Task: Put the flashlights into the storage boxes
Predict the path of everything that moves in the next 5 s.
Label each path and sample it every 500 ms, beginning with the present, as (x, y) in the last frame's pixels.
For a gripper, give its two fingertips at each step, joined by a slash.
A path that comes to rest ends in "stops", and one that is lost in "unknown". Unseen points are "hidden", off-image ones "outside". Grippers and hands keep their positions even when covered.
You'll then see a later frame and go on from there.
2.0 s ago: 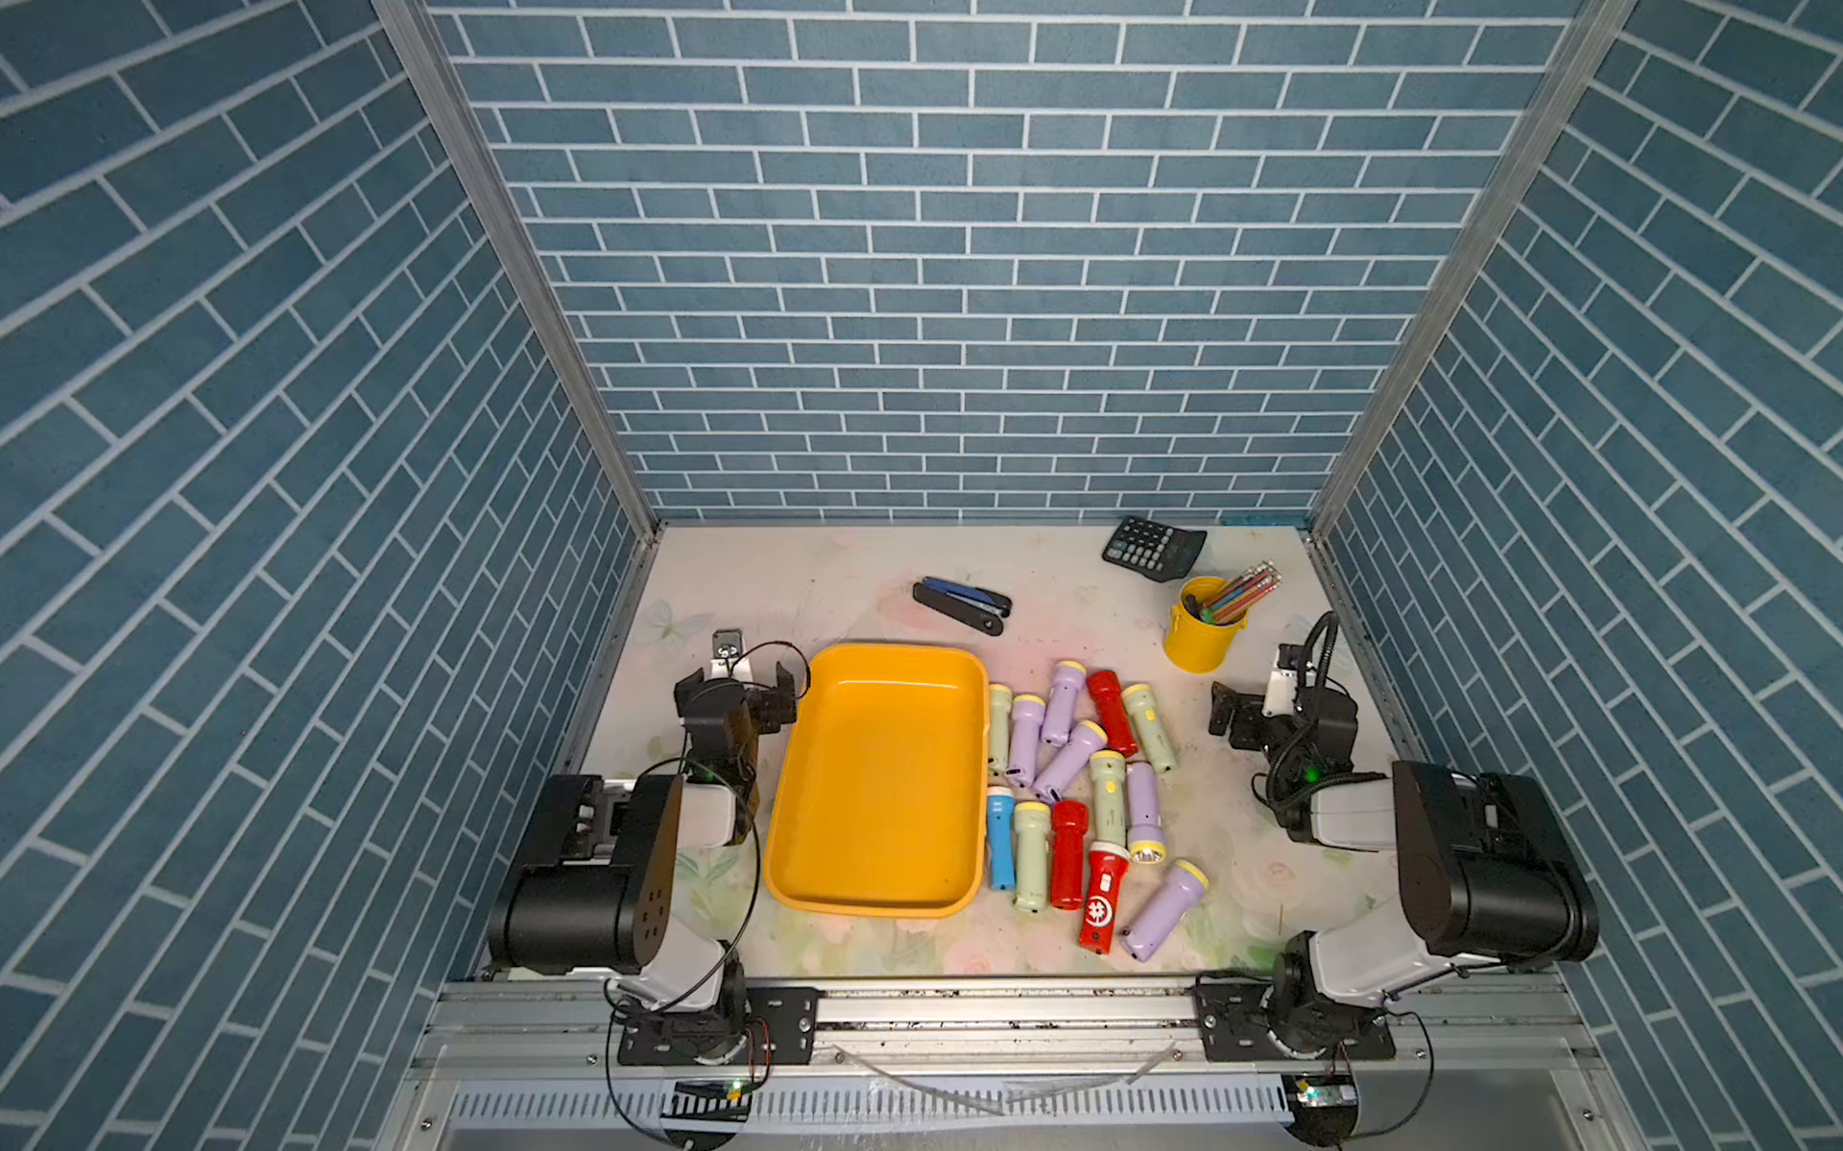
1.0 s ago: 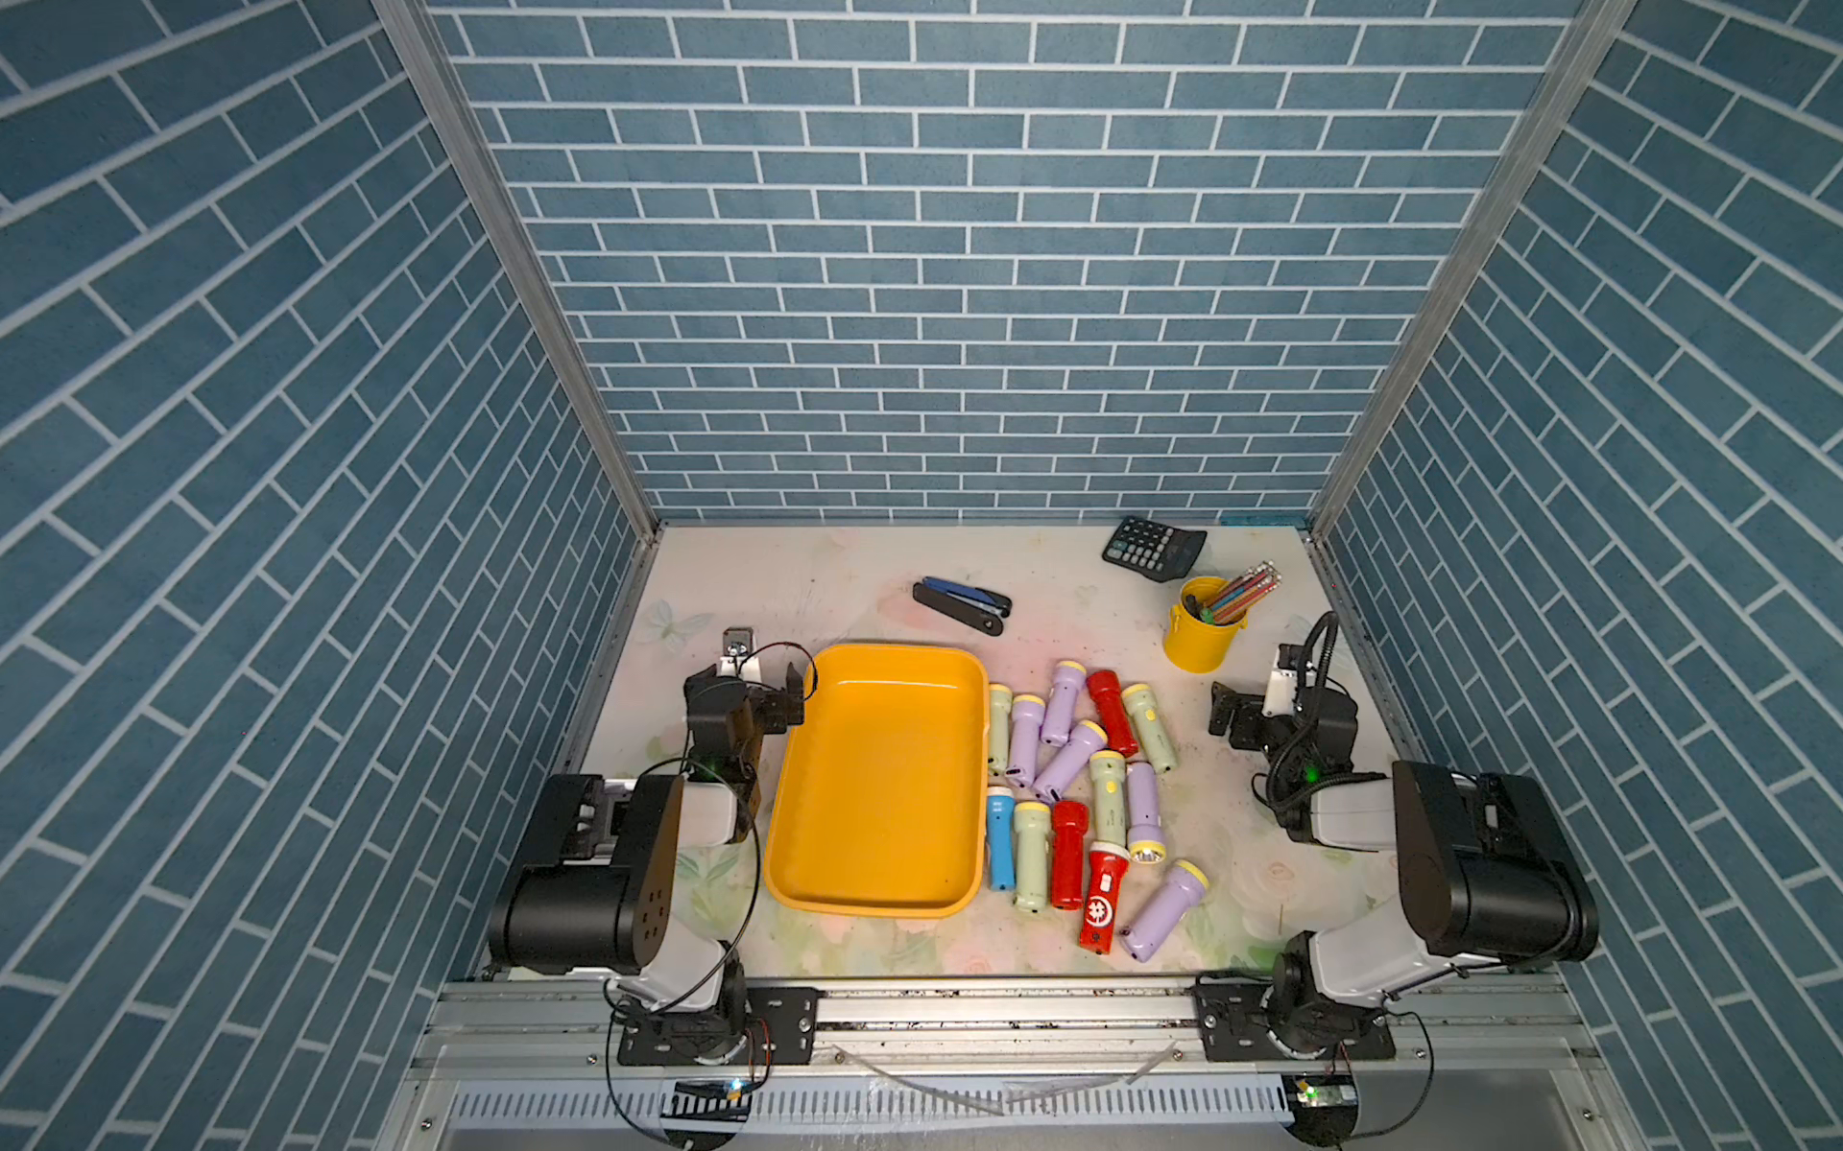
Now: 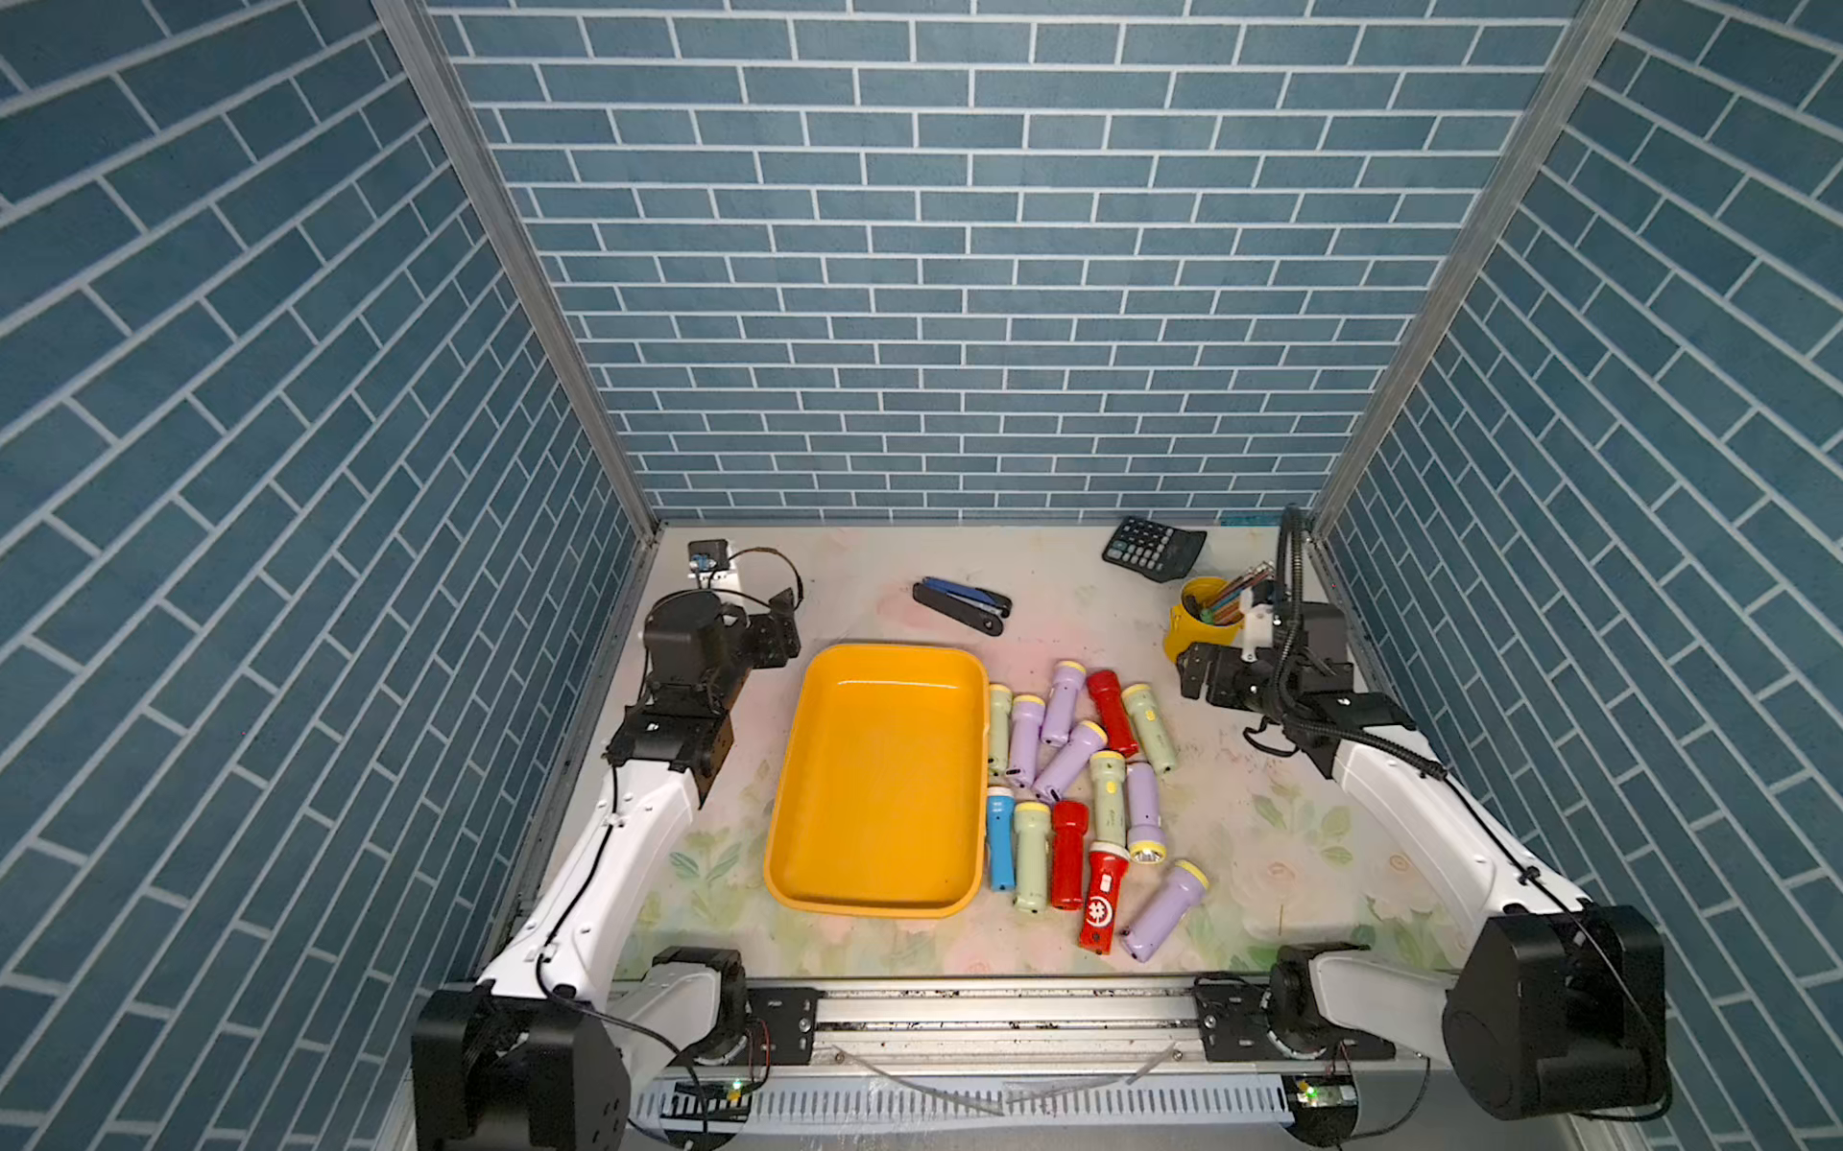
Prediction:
pale green flashlight: (1149, 725) (1149, 725) (1156, 708) (1165, 687) (1160, 667) (1093, 661) (1047, 665) (1022, 680) (1012, 689) (999, 693) (942, 749)
left gripper: (792, 599)/(792, 633) (862, 639)/(857, 681) (883, 651)/(876, 692) (893, 655)/(884, 695) (913, 659)/(900, 693) (951, 671)/(939, 695) (981, 683)/(970, 700) (1008, 699)/(996, 717) (1022, 703)/(1013, 718) (1017, 702)/(1008, 716) (957, 731)/(954, 756)
right gripper: (1184, 656)/(1184, 688) (1162, 697)/(1157, 728) (1159, 701)/(1154, 729) (1162, 695)/(1156, 719) (1150, 692)/(1146, 711) (1079, 693)/(1084, 711) (1034, 701)/(1043, 718) (1015, 721)/(1023, 736) (1002, 730)/(1011, 744) (996, 728)/(1002, 745) (1021, 722)/(1031, 743)

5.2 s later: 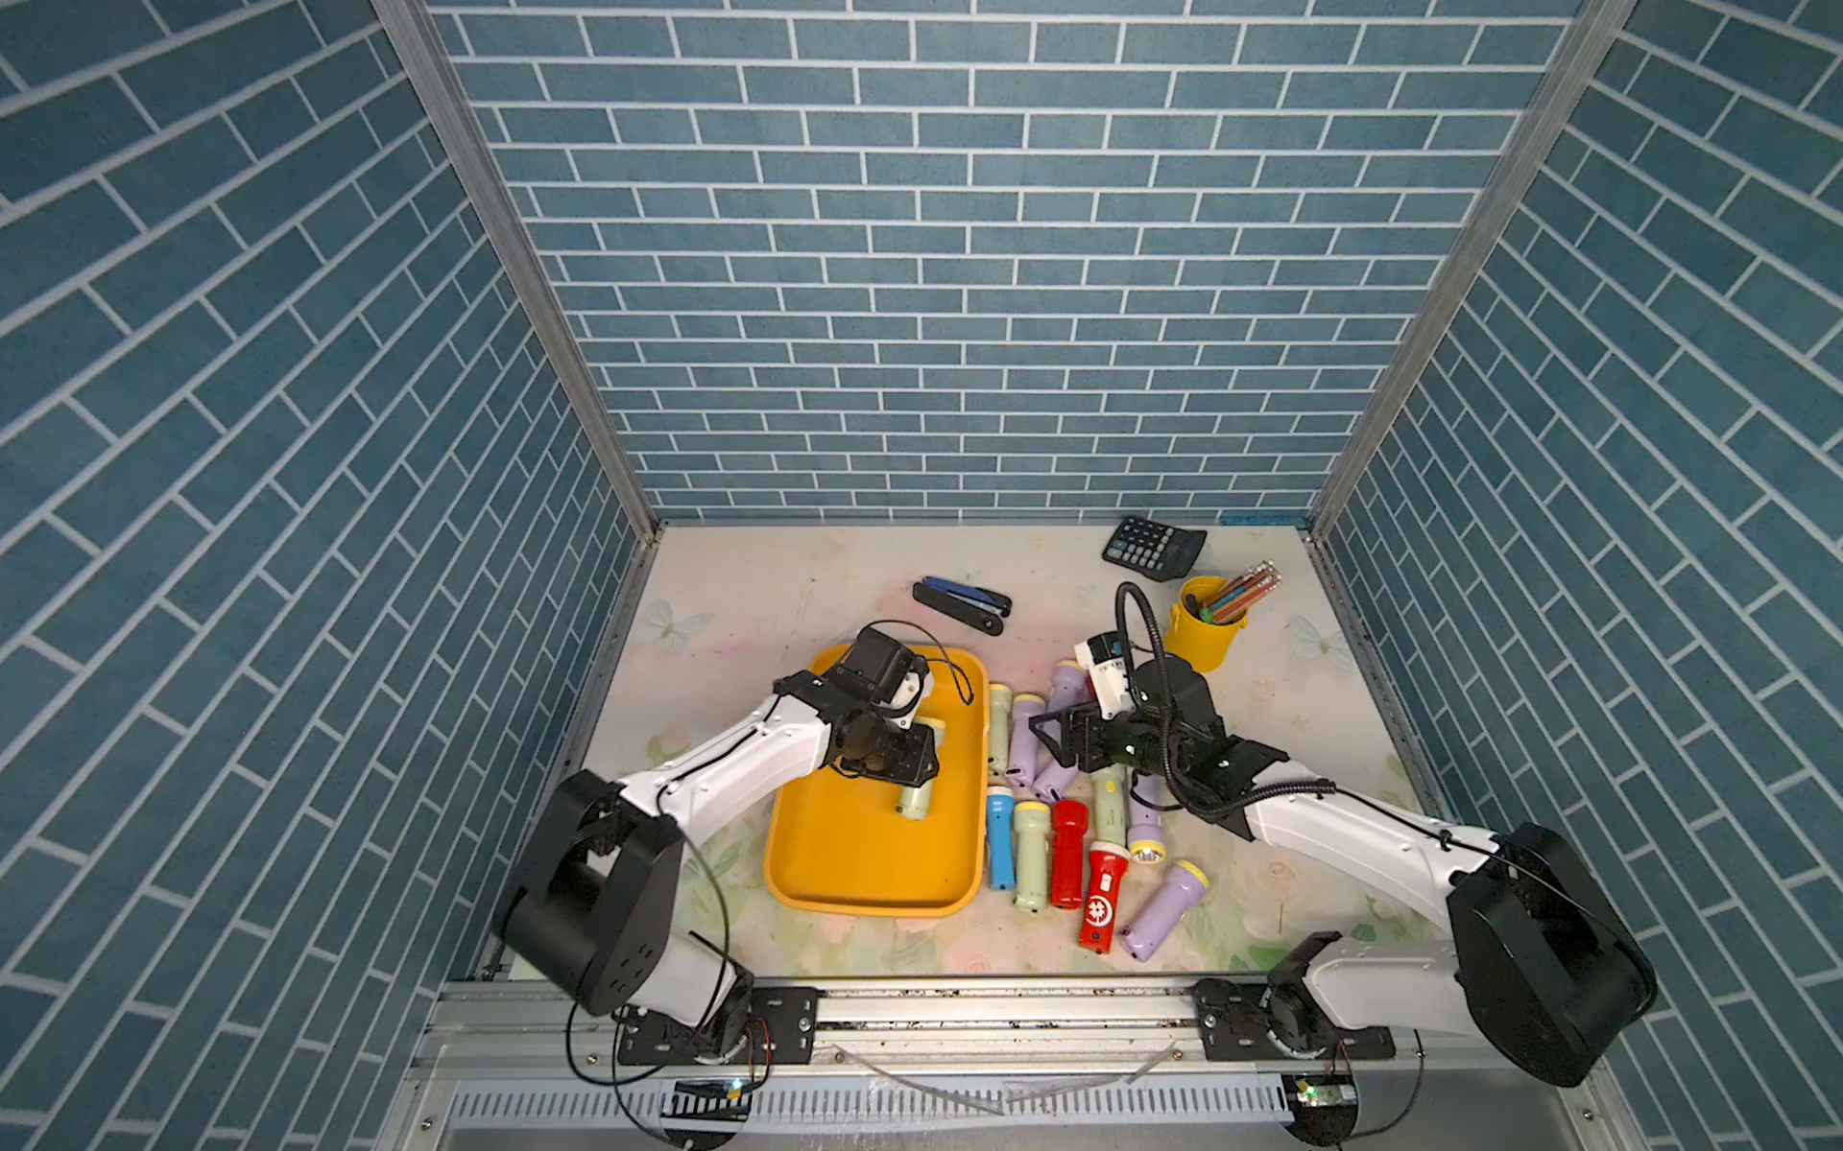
pale green flashlight: (919, 771) (944, 760) (959, 744) stops
purple flashlight: (1166, 909) (1166, 909) (1166, 909) (1166, 909) (1166, 909) (1166, 909) (1166, 909) (1164, 914) (1167, 923) (1178, 921) (1146, 830)
left gripper: (933, 742)/(933, 771) (954, 731)/(957, 759) (966, 717)/(972, 741) (963, 698)/(965, 722) (949, 683)/(942, 711) (942, 701)/(931, 730) (944, 703)/(932, 734) (947, 702)/(935, 731) (949, 702)/(938, 731) (952, 702)/(940, 731) (976, 690)/(959, 715)
right gripper: (1031, 719)/(1042, 742) (1041, 722)/(1052, 745) (1048, 724)/(1060, 747) (1068, 731)/(1076, 756) (1113, 751)/(1113, 778) (1155, 818)/(1148, 851) (1148, 864)/(1137, 899) (1143, 888)/(1134, 923) (1149, 902)/(1142, 934) (1161, 908)/(1155, 938) (1125, 837)/(1126, 862)

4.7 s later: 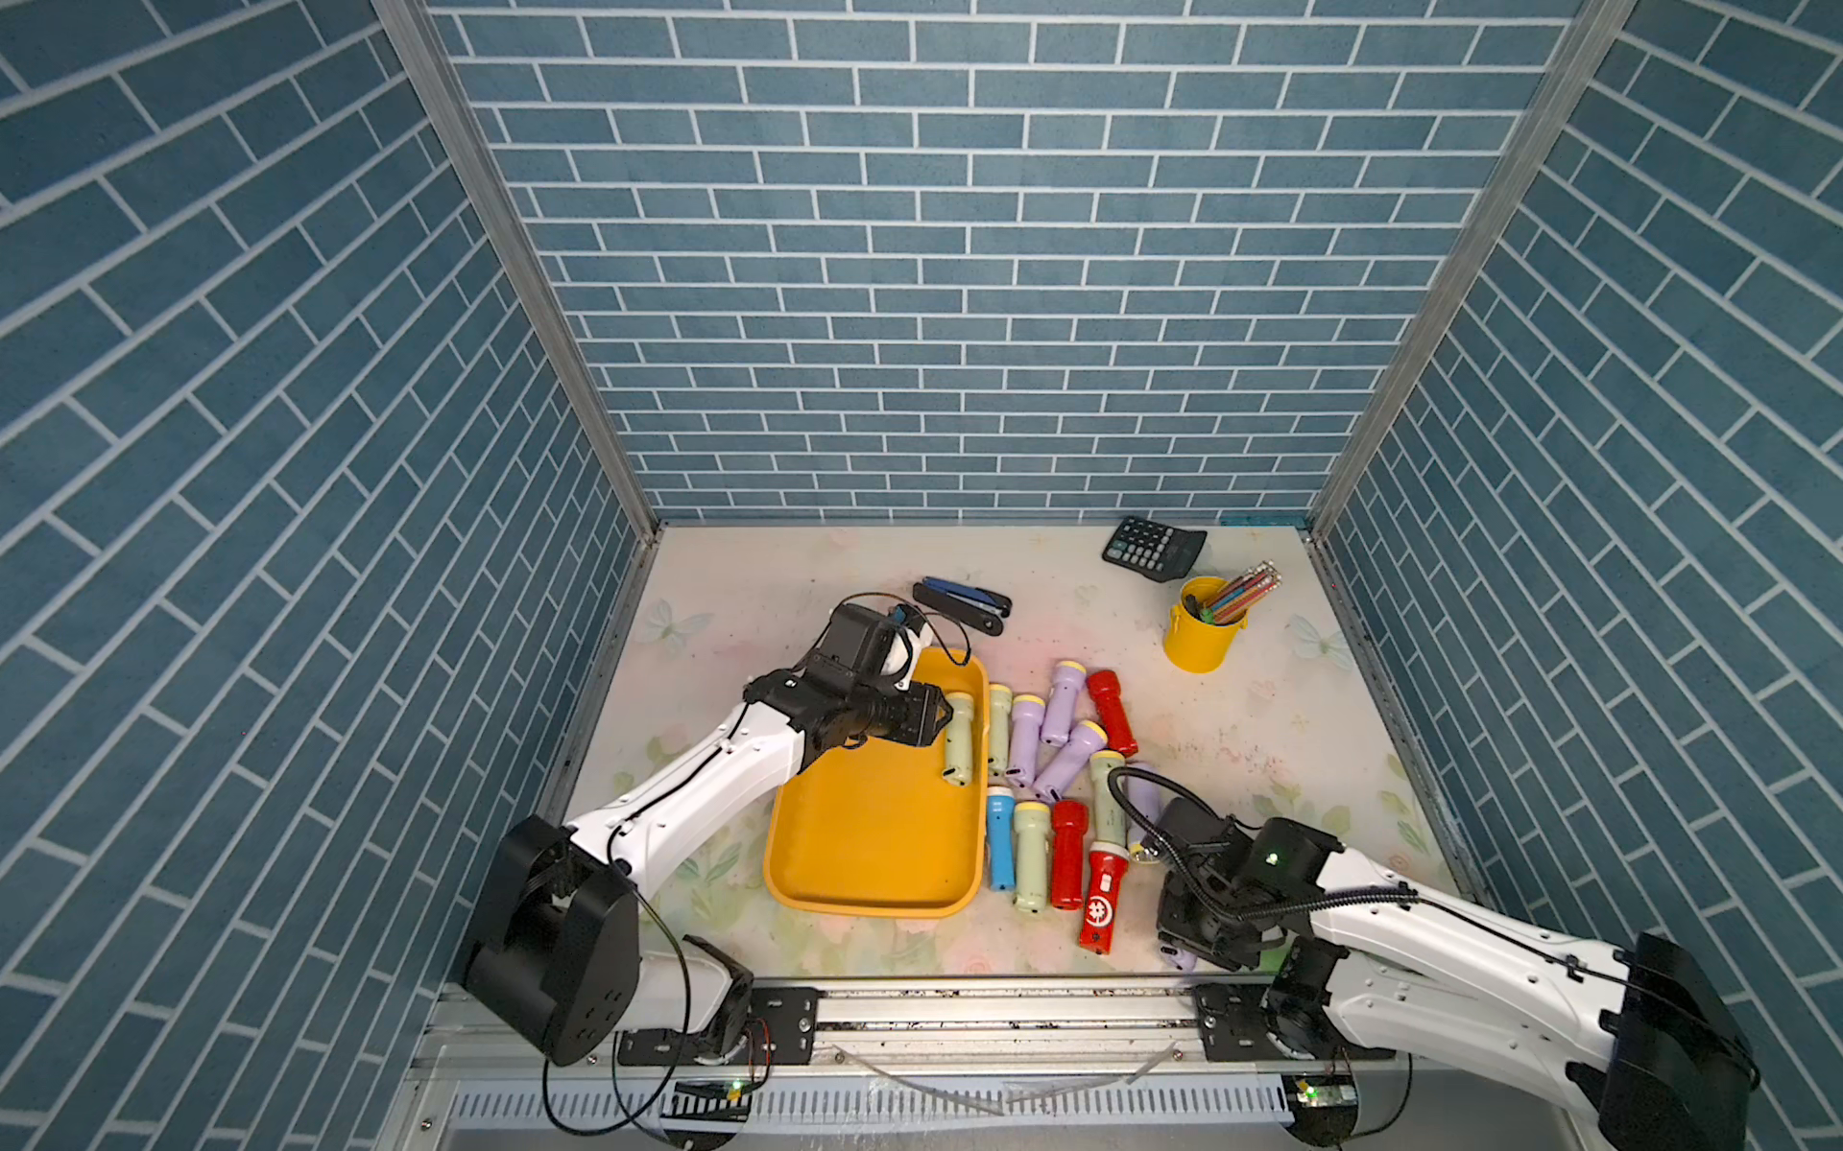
purple flashlight: (1184, 918) (1120, 771) (1061, 723) (1019, 694) (1005, 695) (975, 702) (926, 733) stops
left gripper: (953, 702)/(942, 731) (991, 682)/(971, 705) (1018, 687)/(1001, 709) (1030, 691)/(1015, 711) (1019, 692)/(1005, 713) (992, 696)/(980, 716) (939, 708)/(942, 731) stops
right gripper: (1166, 909)/(1161, 938) (1097, 788)/(1103, 811) (1036, 747)/(1047, 770) (998, 721)/(1013, 745) (996, 717)/(1010, 743) (1001, 711)/(1015, 741) (1008, 717)/(1025, 746) (1010, 724)/(1027, 753) stops

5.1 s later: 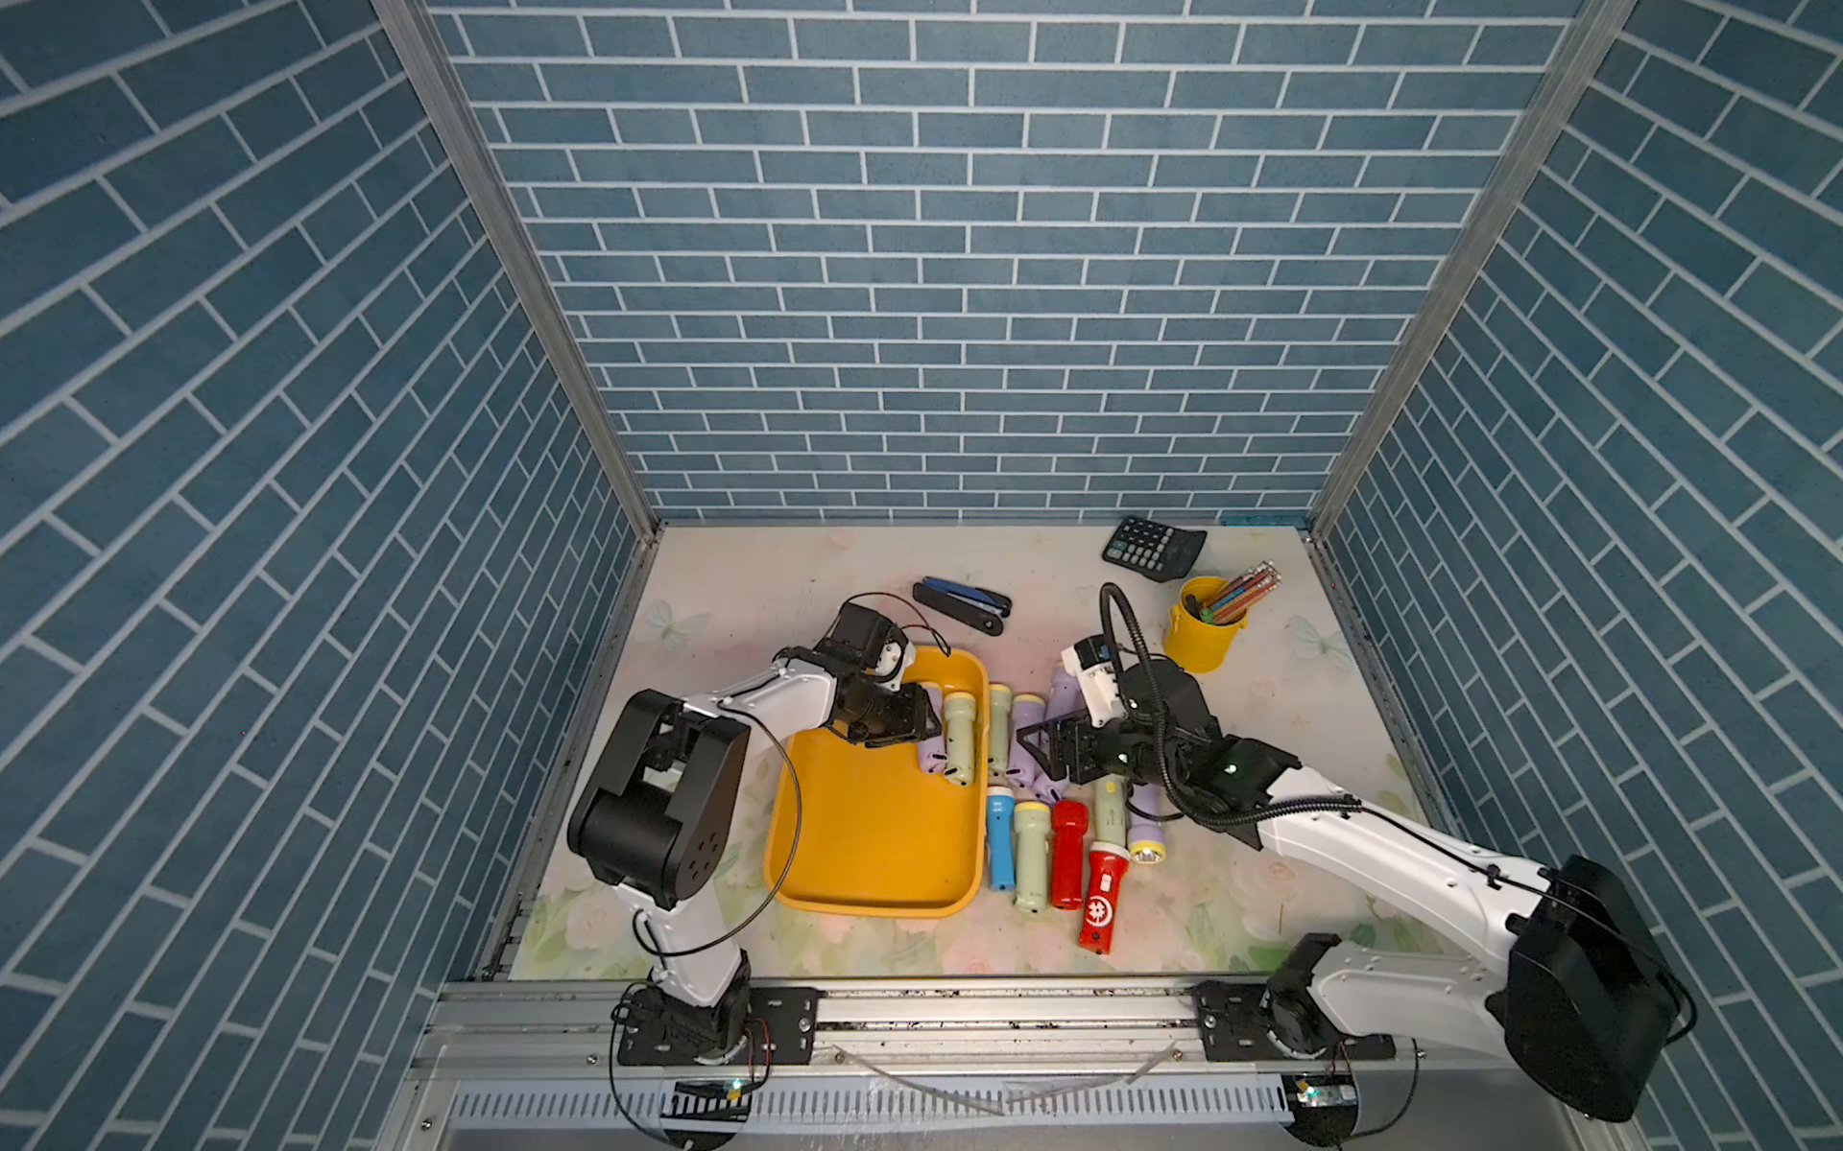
red flashlight: hidden hidden hidden (1112, 714) (1112, 714) (1112, 714) (1114, 714) (1128, 711) (1120, 662) (1034, 665) (1017, 653)
left gripper: (933, 708)/(939, 731) (927, 711)/(936, 737) (927, 722)/(936, 745) (927, 705)/(930, 728) (923, 689)/(915, 716) (921, 688)/(913, 716) (921, 688)/(913, 716) (924, 688)/(913, 714) (943, 662)/(927, 688) (1011, 670)/(994, 693) (1017, 656)/(999, 679)
right gripper: (1019, 728)/(1034, 754) (1019, 728)/(1034, 754) (1019, 728)/(1034, 754) (1042, 731)/(1054, 757) (1114, 717)/(1114, 745) (1129, 696)/(1123, 728) (1122, 696)/(1116, 728) (1125, 699)/(1121, 726) (1112, 674)/(1112, 693) (1019, 688)/(1028, 705) (1002, 679)/(1014, 699)

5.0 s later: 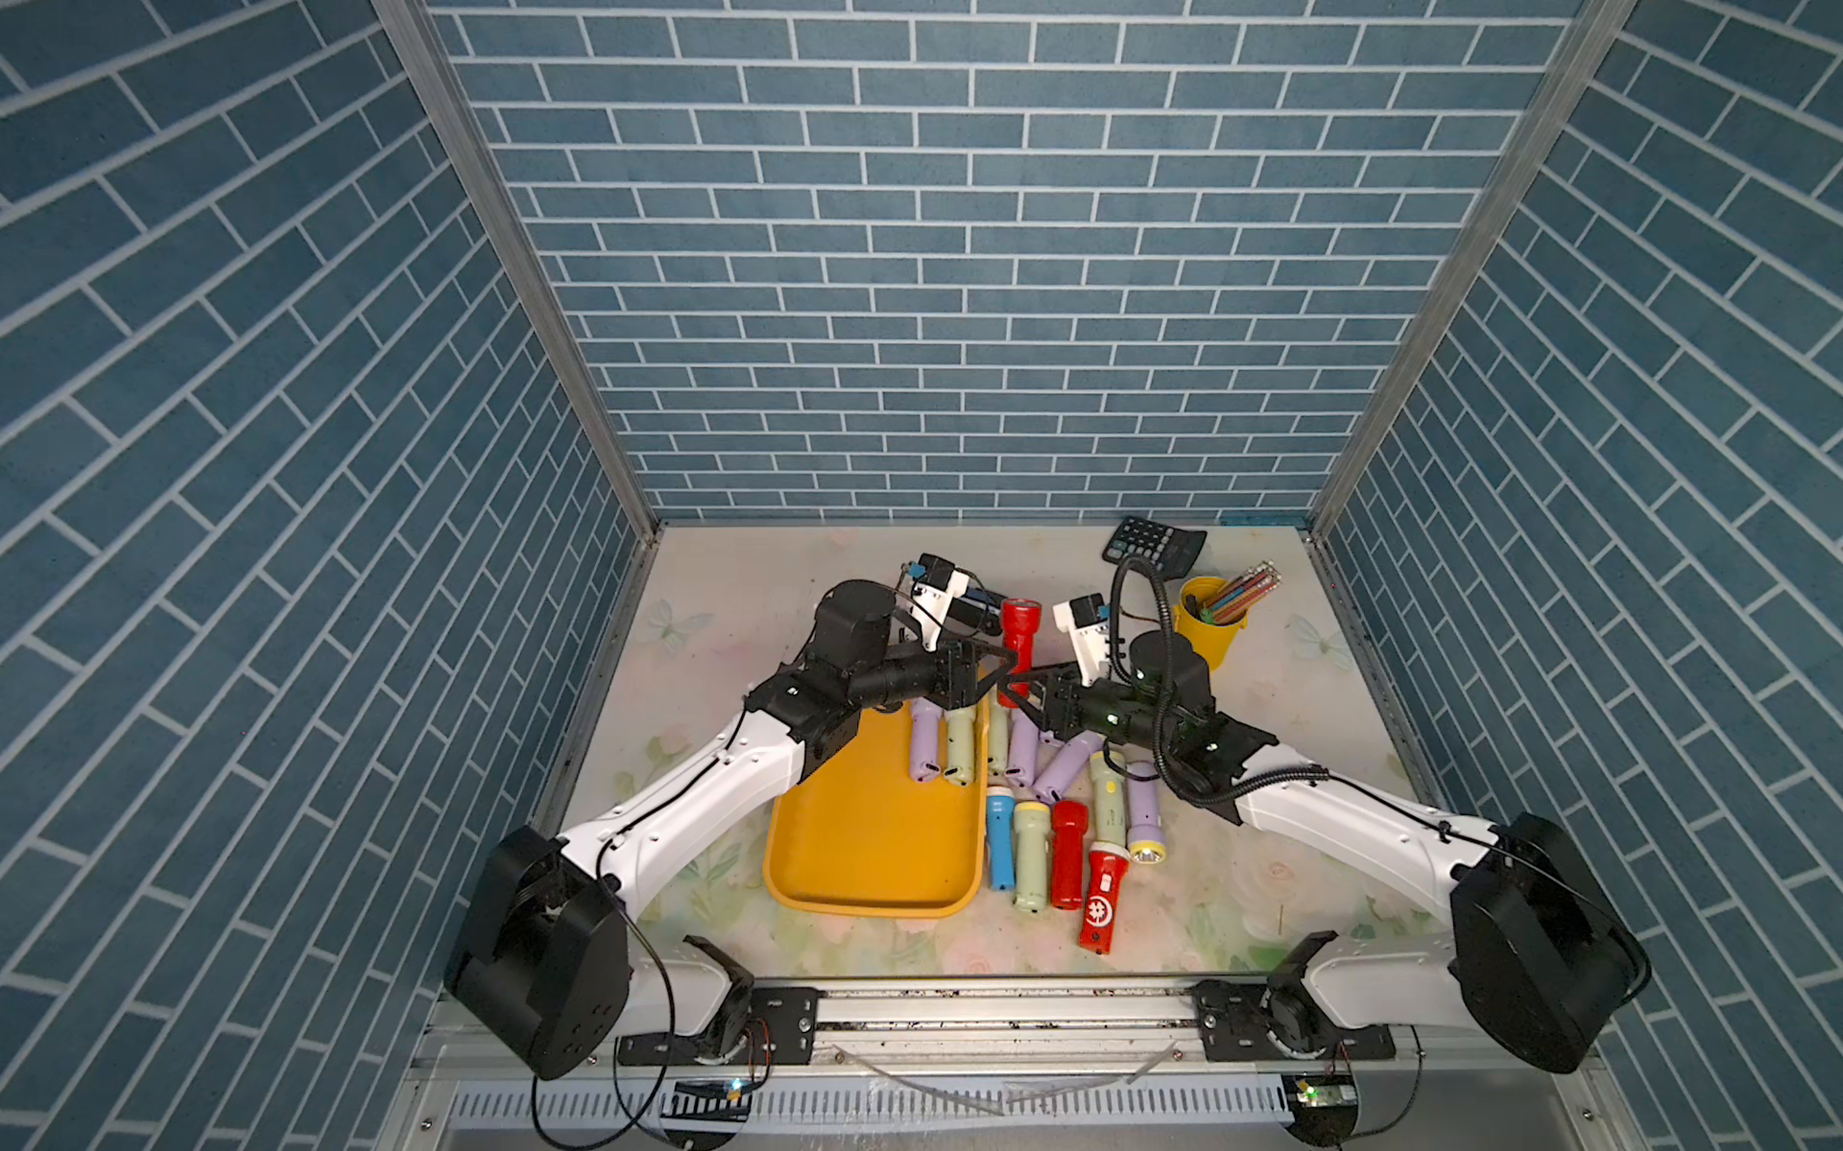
red flashlight: (1017, 653) (1011, 656) (1005, 659) (996, 670) (947, 693) (891, 725) stops
left gripper: (1017, 656)/(999, 679) (1022, 656)/(1008, 679) (1028, 656)/(1017, 682) (1022, 662)/(1008, 685) (971, 679)/(959, 702) (910, 693)/(911, 719) (910, 693)/(912, 717) (909, 689)/(915, 712) (905, 698)/(911, 721) (898, 704)/(904, 727) (896, 712)/(902, 737)

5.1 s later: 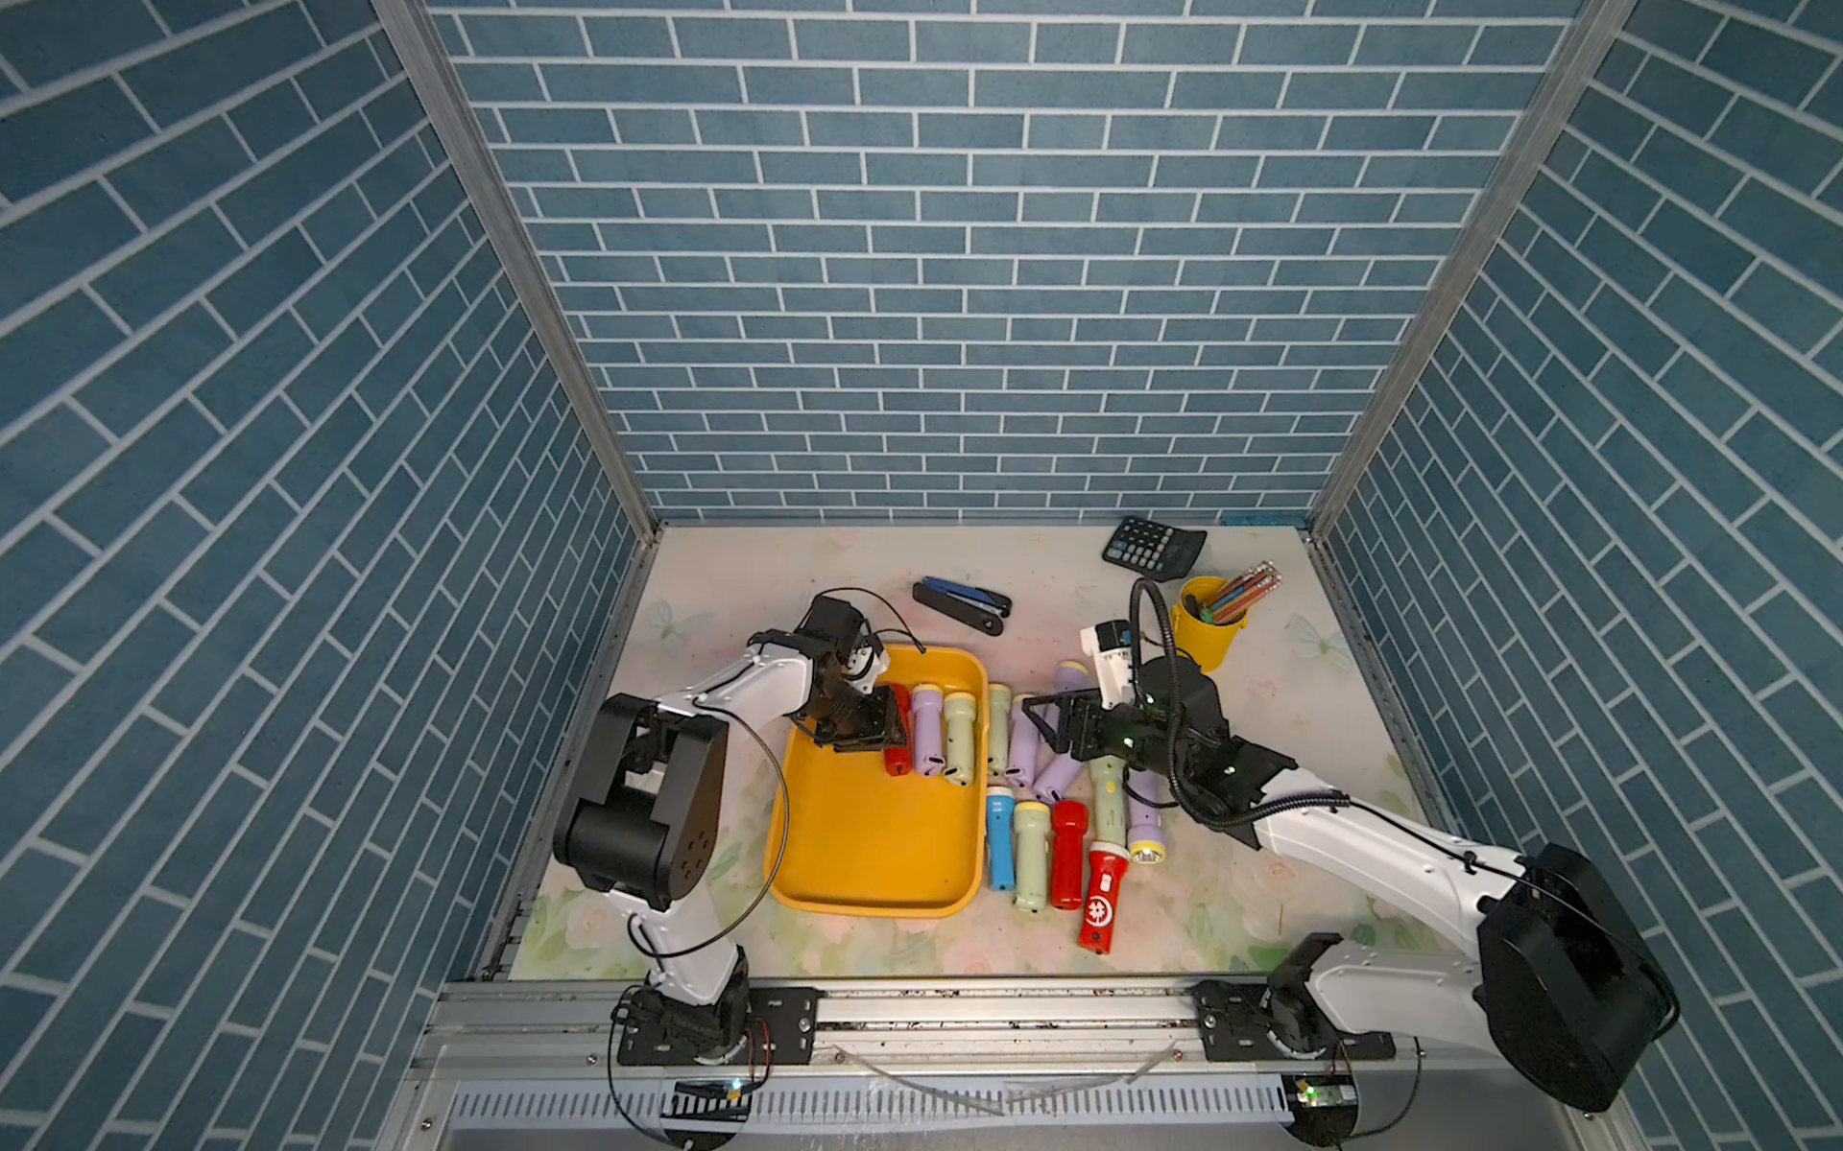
pale green flashlight: (1109, 797) (1109, 797) (1109, 797) (1109, 797) (1109, 797) (1110, 796) (1112, 780) (1101, 746) (1053, 729) (1025, 732) (1025, 722)
left gripper: (896, 714)/(901, 740) (896, 688)/(898, 714) (921, 705)/(921, 731) (933, 708)/(930, 737) (938, 710)/(934, 735) (942, 711)/(936, 734) (945, 706)/(937, 729) (963, 696)/(948, 719) (1007, 703)/(990, 723) (1030, 731)/(1013, 748) (1040, 731)/(1025, 745)
right gripper: (1025, 699)/(1037, 725) (1042, 719)/(1054, 745) (1120, 745)/(1117, 774) (1135, 763)/(1129, 797) (1111, 770)/(1107, 804) (1097, 775)/(1094, 809) (1098, 771)/(1095, 799) (1090, 759)/(1090, 778) (1043, 756)/(1055, 772) (1022, 761)/(1033, 775) (1019, 751)/(1031, 765)

